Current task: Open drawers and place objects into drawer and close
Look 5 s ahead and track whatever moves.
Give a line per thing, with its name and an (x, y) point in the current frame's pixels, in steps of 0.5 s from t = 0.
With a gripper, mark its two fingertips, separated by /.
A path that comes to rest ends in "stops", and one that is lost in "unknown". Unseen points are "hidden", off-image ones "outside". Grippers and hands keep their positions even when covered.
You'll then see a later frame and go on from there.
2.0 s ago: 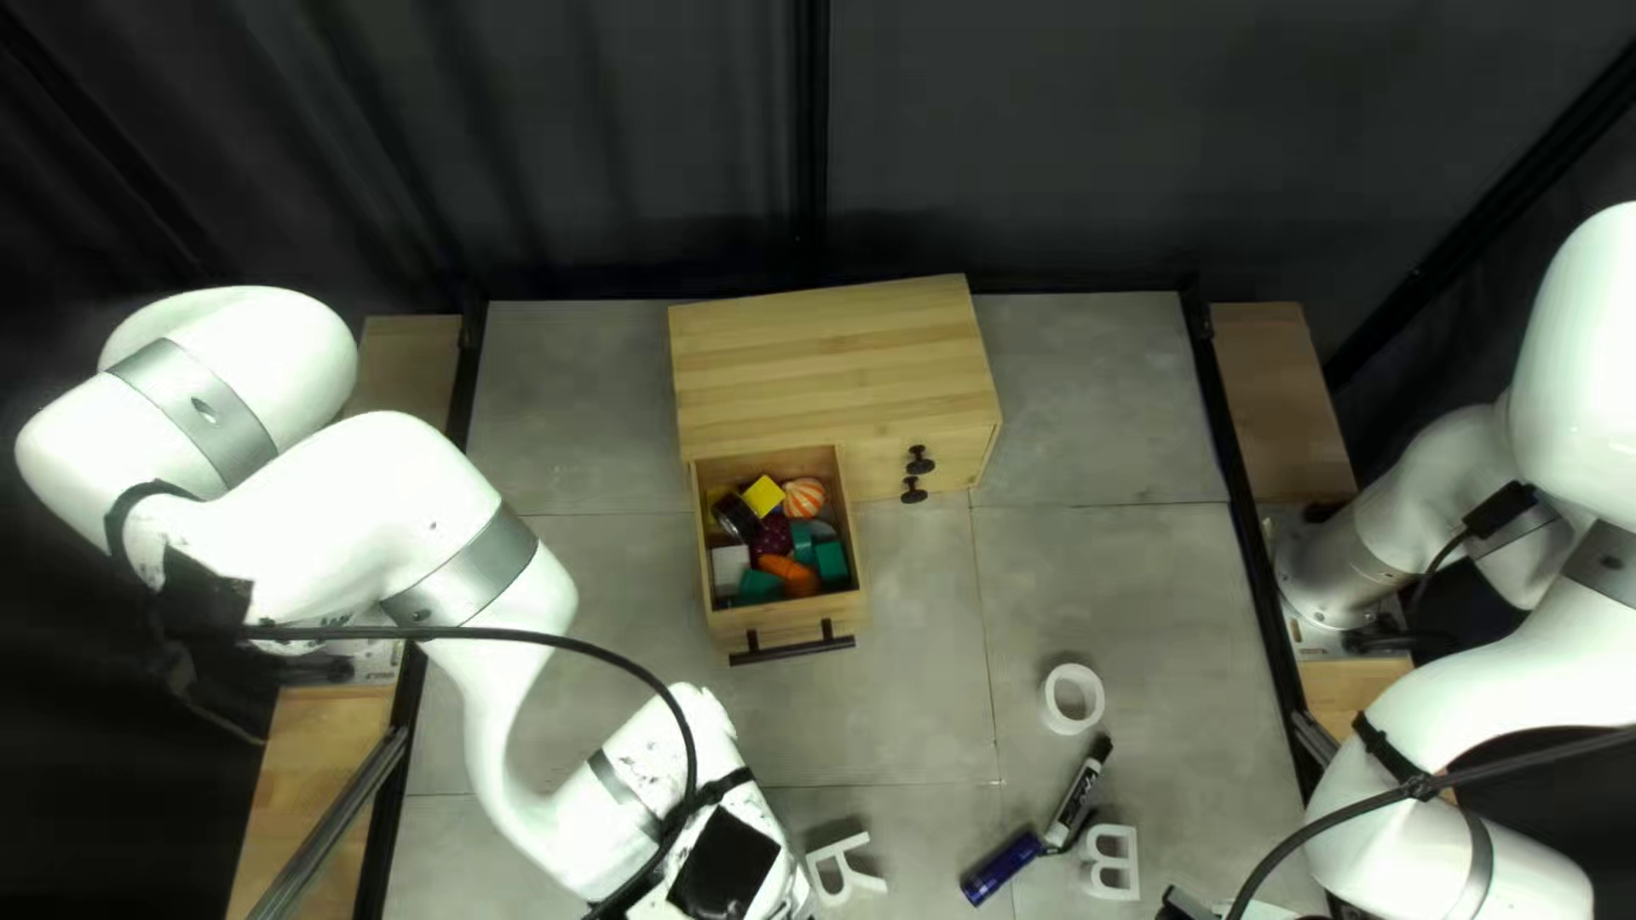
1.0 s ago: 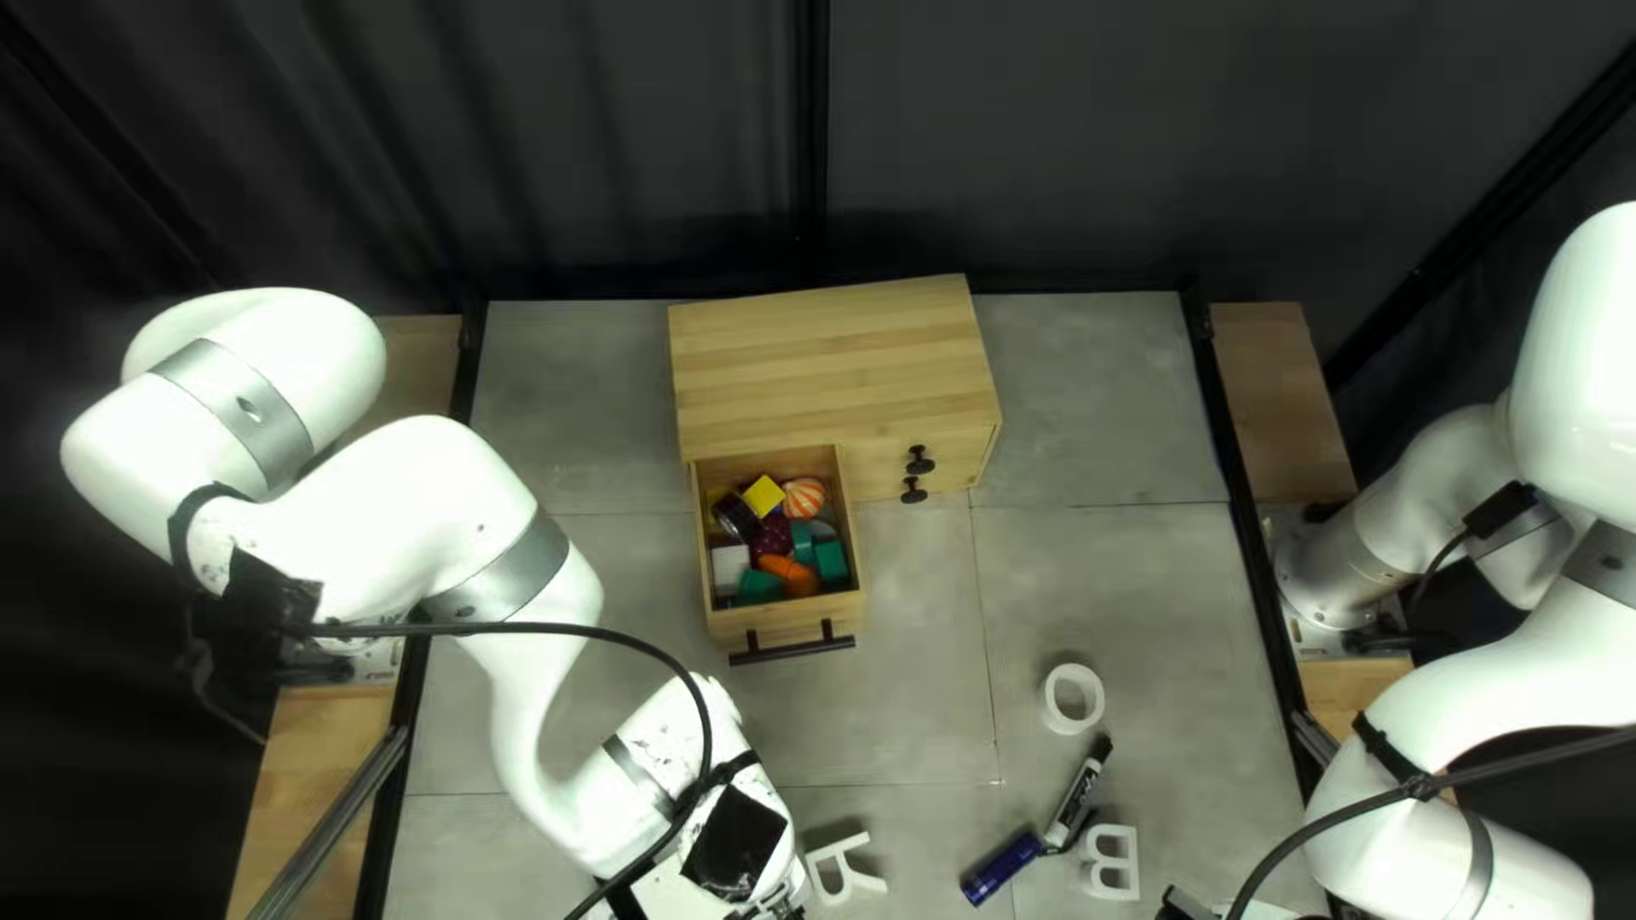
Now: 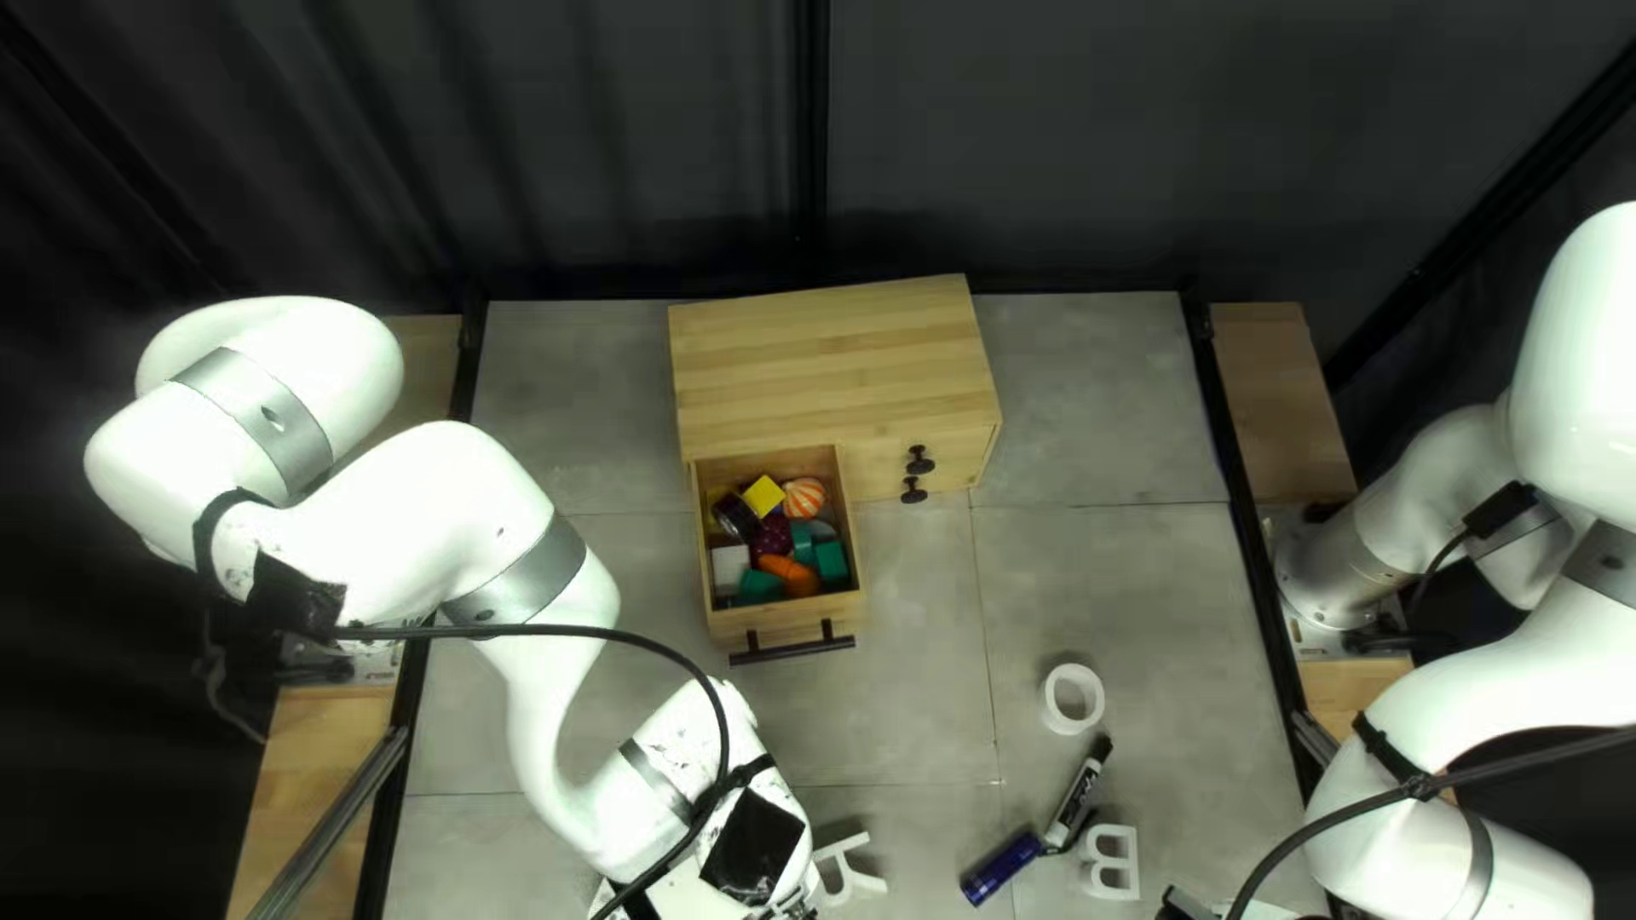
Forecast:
left gripper: (700, 774)/(774, 828) (718, 787)/(757, 816) (731, 787)/(769, 815) (800, 677)/(846, 697) (777, 547)/(826, 539) (718, 611)/(855, 603) (716, 843)/(846, 869) (688, 879)/(808, 887) (675, 875)/(792, 873) (679, 871)/(774, 864) (703, 869)/(749, 864)

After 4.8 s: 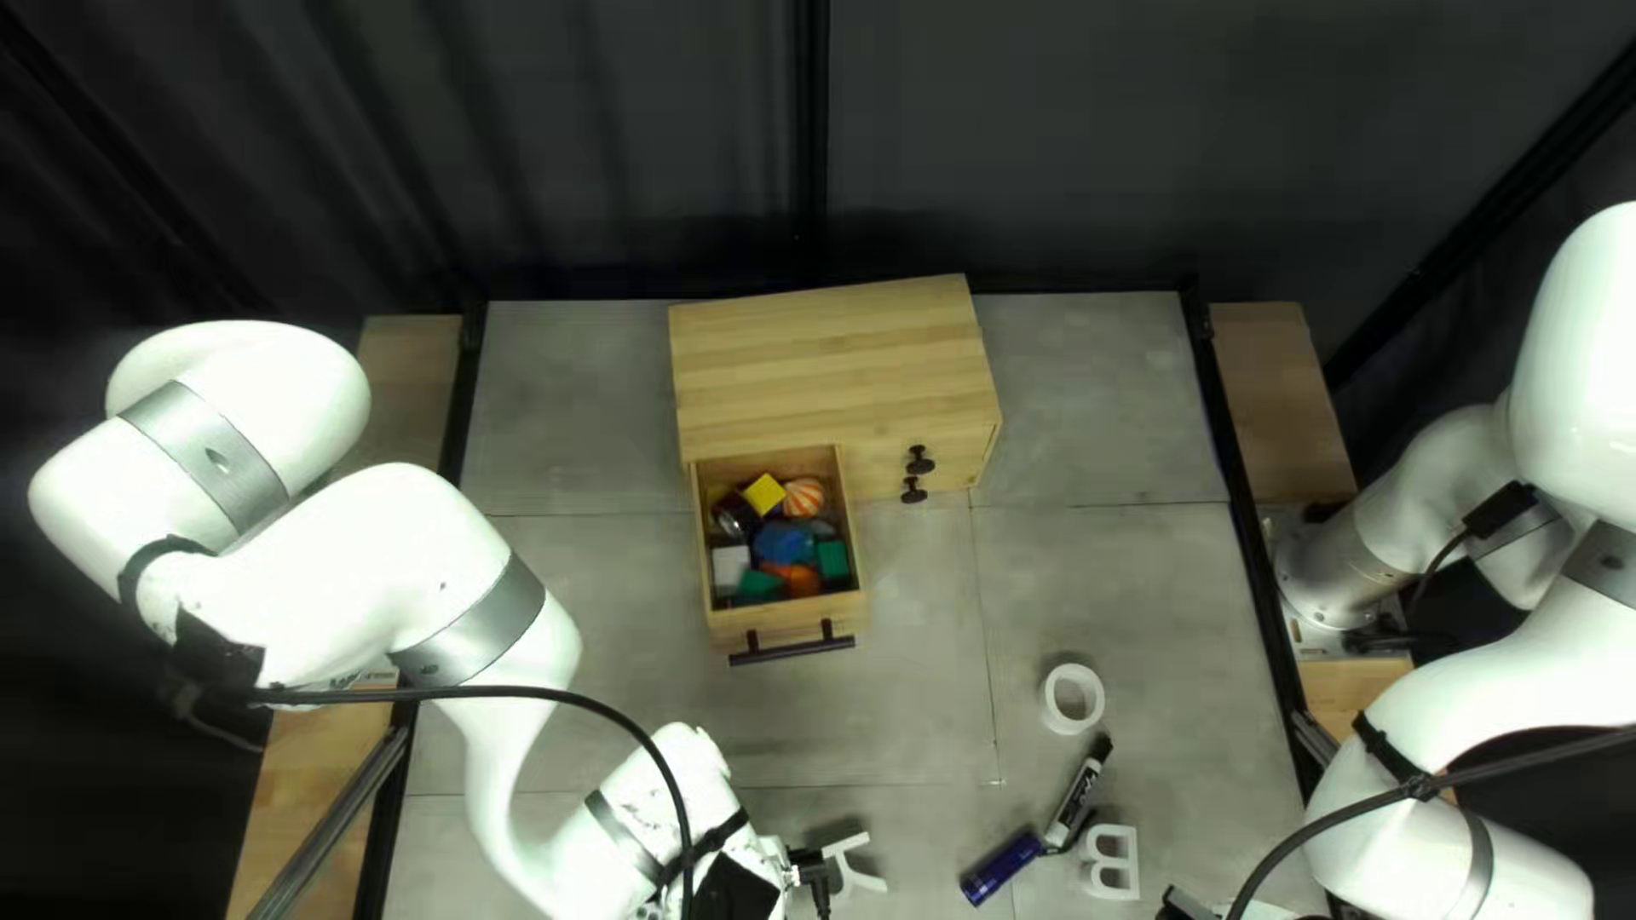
left gripper: (703, 869)/(749, 864) (703, 869)/(749, 864) (685, 795)/(736, 792) (713, 633)/(763, 625) (690, 572)/(798, 547) (681, 695)/(812, 682) (675, 754)/(815, 749) (631, 796)/(761, 842) (624, 777)/(734, 861) (628, 770)/(737, 858) (641, 720)/(738, 832)

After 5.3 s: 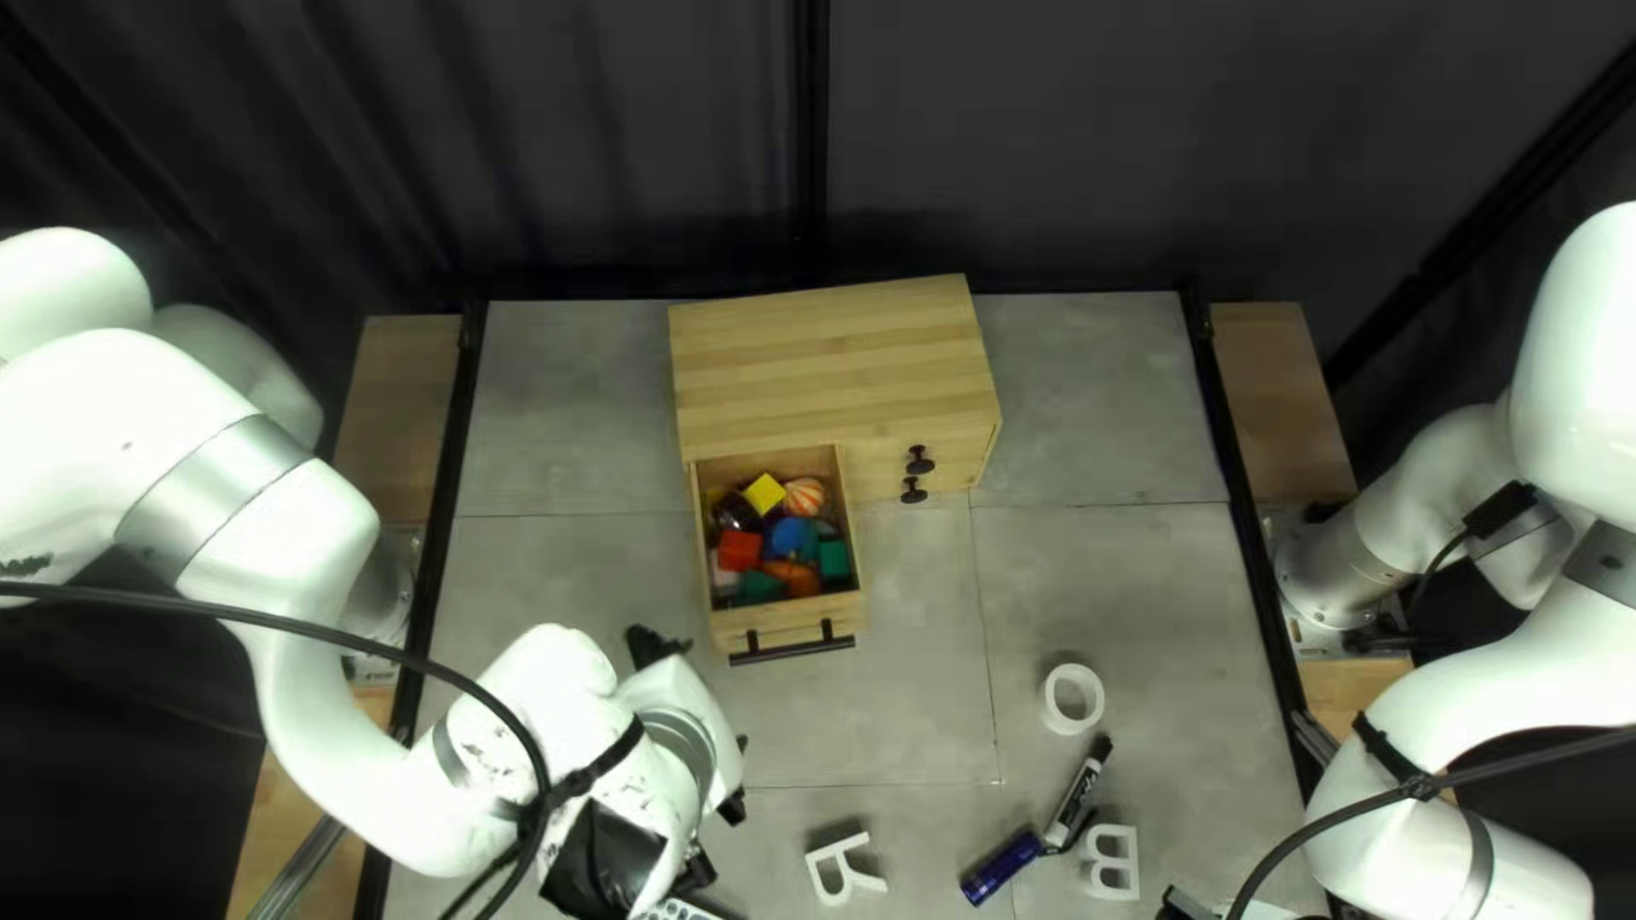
left gripper: (654, 654)/(736, 797) (681, 605)/(739, 761) (700, 588)/(752, 751) (713, 583)/(754, 742) (652, 568)/(762, 662) (645, 567)/(788, 580) (657, 574)/(791, 514) (677, 585)/(773, 477) (723, 603)/(768, 470) (743, 694)/(746, 550) (751, 759)/(760, 622)

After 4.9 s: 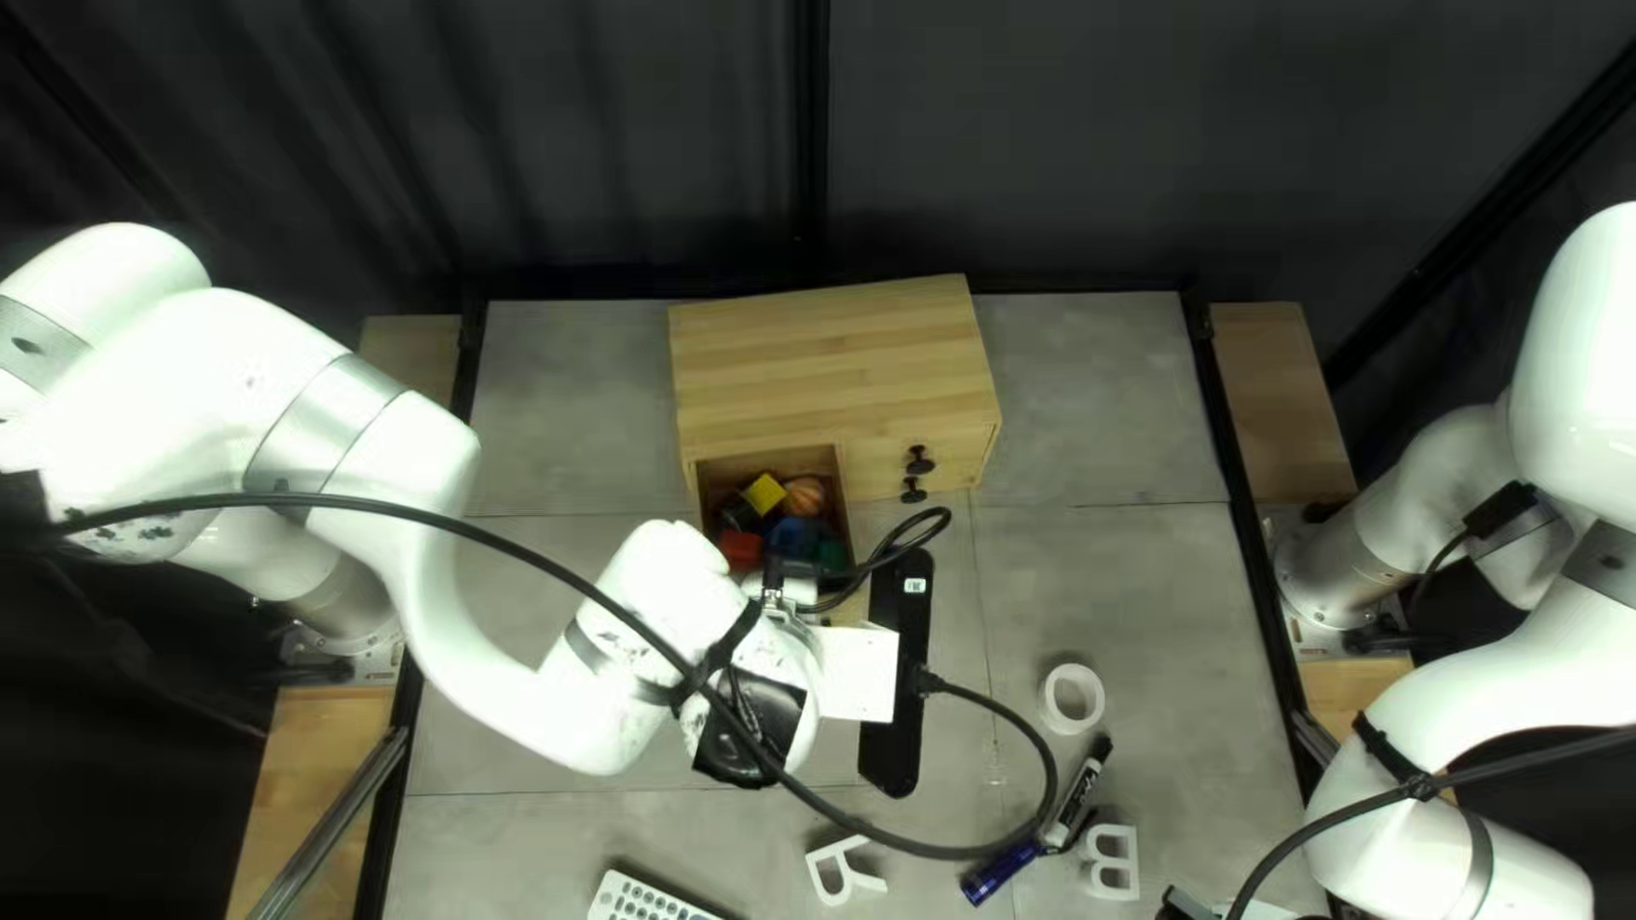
left gripper: (746, 762)/(757, 624) (778, 744)/(776, 611) (789, 734)/(787, 604) (792, 736)/(768, 606) (792, 739)/(764, 612) (789, 739)/(761, 613) (787, 733)/(759, 608) (789, 731)/(763, 606) (787, 725)/(761, 600) (782, 717)/(756, 592) (774, 715)/(748, 589)

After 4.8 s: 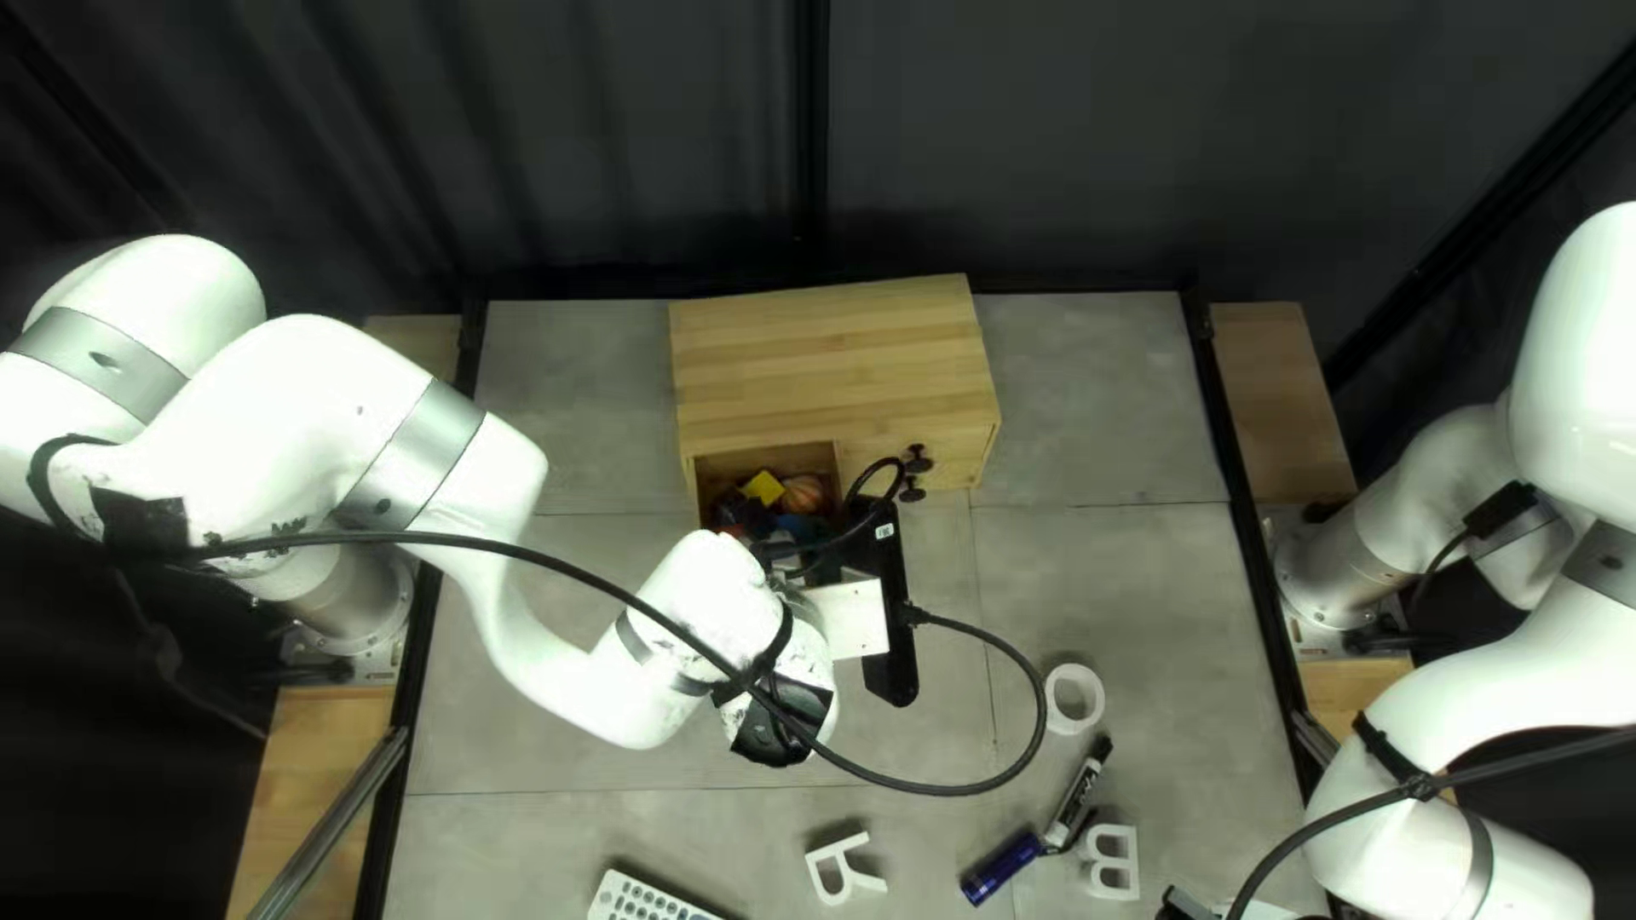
left gripper: (780, 713)/(754, 588) (767, 718)/(742, 590) (803, 698)/(780, 565) (813, 668)/(788, 532) (823, 638)/(796, 499) (846, 623)/(818, 484) (871, 641)/(845, 505) (881, 653)/(858, 520) stops

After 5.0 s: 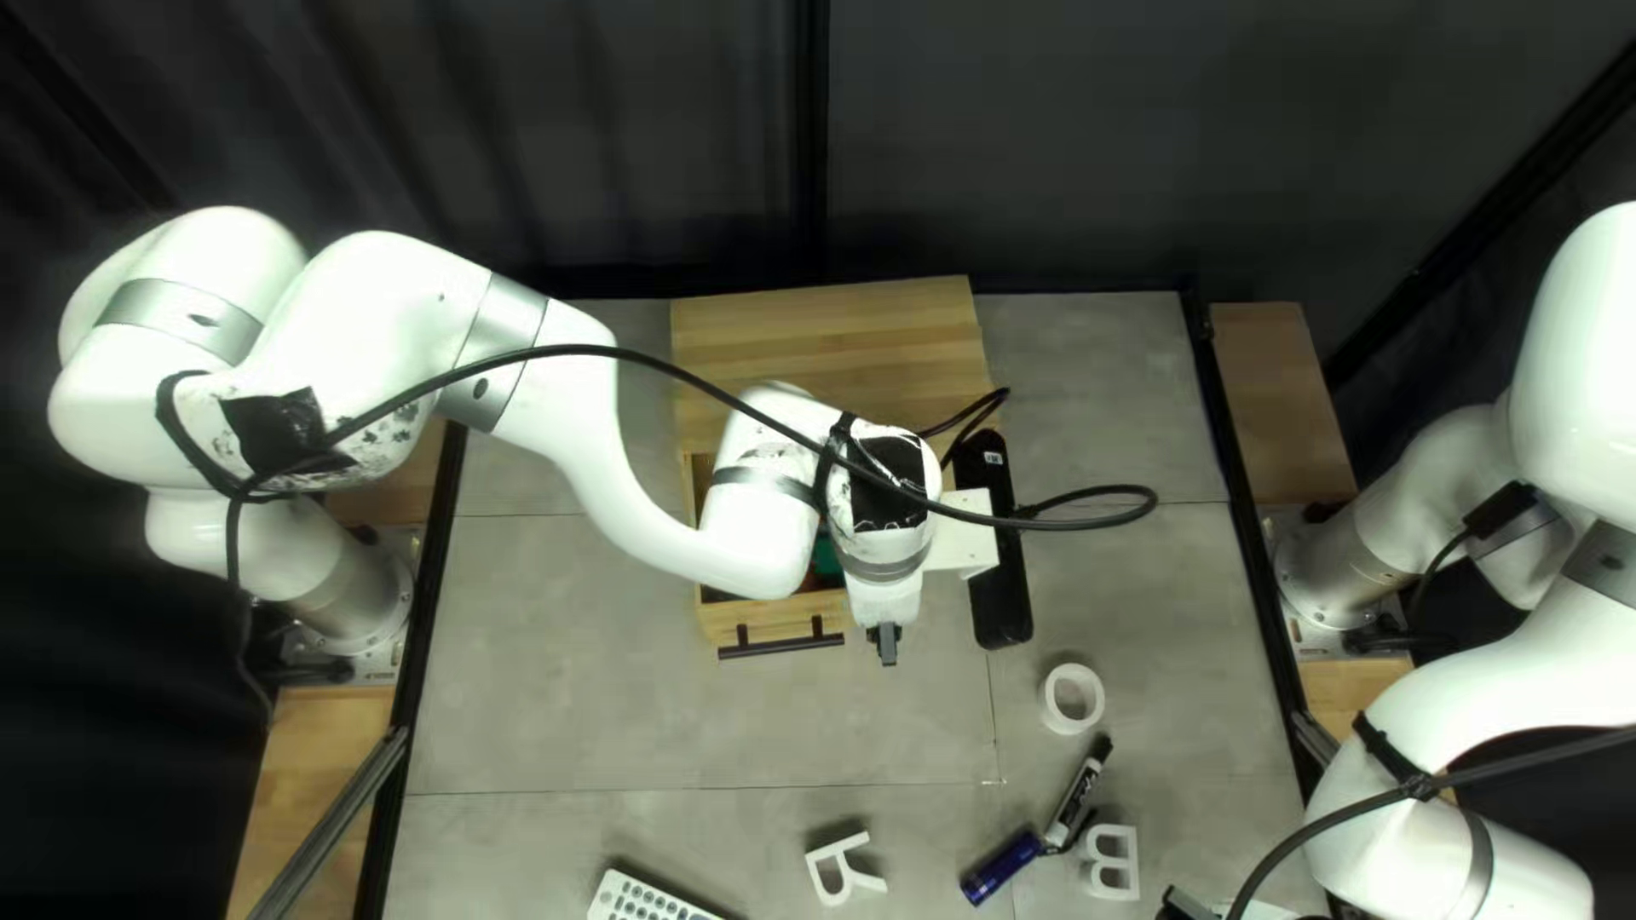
left gripper: (887, 659)/(867, 529) (887, 659)/(867, 532) (885, 659)/(867, 534) (883, 663)/(867, 537) (878, 668)/(867, 543) (877, 672)/(868, 547) (878, 675)/(871, 548) (833, 696)/(842, 564) (784, 715)/(795, 581) (774, 709)/(776, 576) (777, 696)/(770, 563)

